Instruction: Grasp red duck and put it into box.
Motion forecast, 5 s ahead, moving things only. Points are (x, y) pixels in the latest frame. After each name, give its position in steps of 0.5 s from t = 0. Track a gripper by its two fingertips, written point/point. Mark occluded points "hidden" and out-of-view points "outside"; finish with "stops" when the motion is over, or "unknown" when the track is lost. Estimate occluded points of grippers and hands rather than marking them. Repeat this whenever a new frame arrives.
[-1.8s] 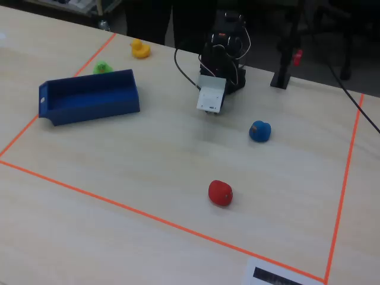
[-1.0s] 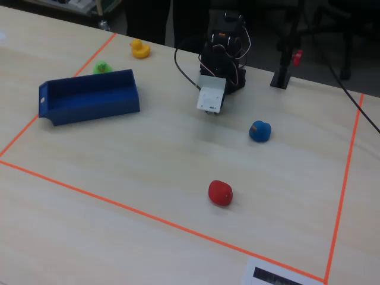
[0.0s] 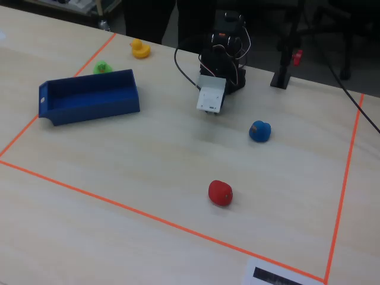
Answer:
red duck: (220, 193) (220, 193) (220, 193) (220, 193) (220, 193) (220, 193) (220, 193) (221, 194) (223, 196) (219, 196) (202, 184)
gripper: (209, 114)/(212, 115) (209, 114)/(212, 115) (208, 114)/(212, 115) (206, 113)/(207, 113) (207, 125)/(208, 125) (217, 143)/(224, 143) (211, 175)/(232, 176) (205, 185)/(229, 186) (220, 193)/(245, 193) (218, 202)/(235, 202) (210, 200)/(215, 201)

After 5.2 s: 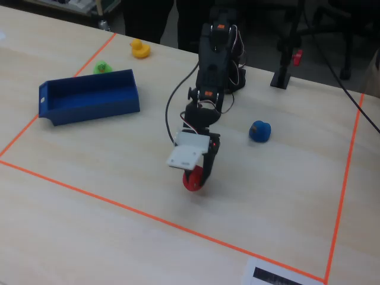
red duck: (194, 179) (122, 110) (87, 61) (90, 75) (91, 89) (86, 99) (84, 102) stops
gripper: (193, 188)/(198, 189) (115, 114)/(117, 117) (79, 61)/(78, 63) (84, 72)/(83, 75) (82, 91)/(82, 93) (81, 93)/(81, 99) (99, 71)/(99, 71) (193, 96)/(193, 96) (203, 109)/(203, 109) (205, 113)/(205, 113) (206, 113)/(206, 113)

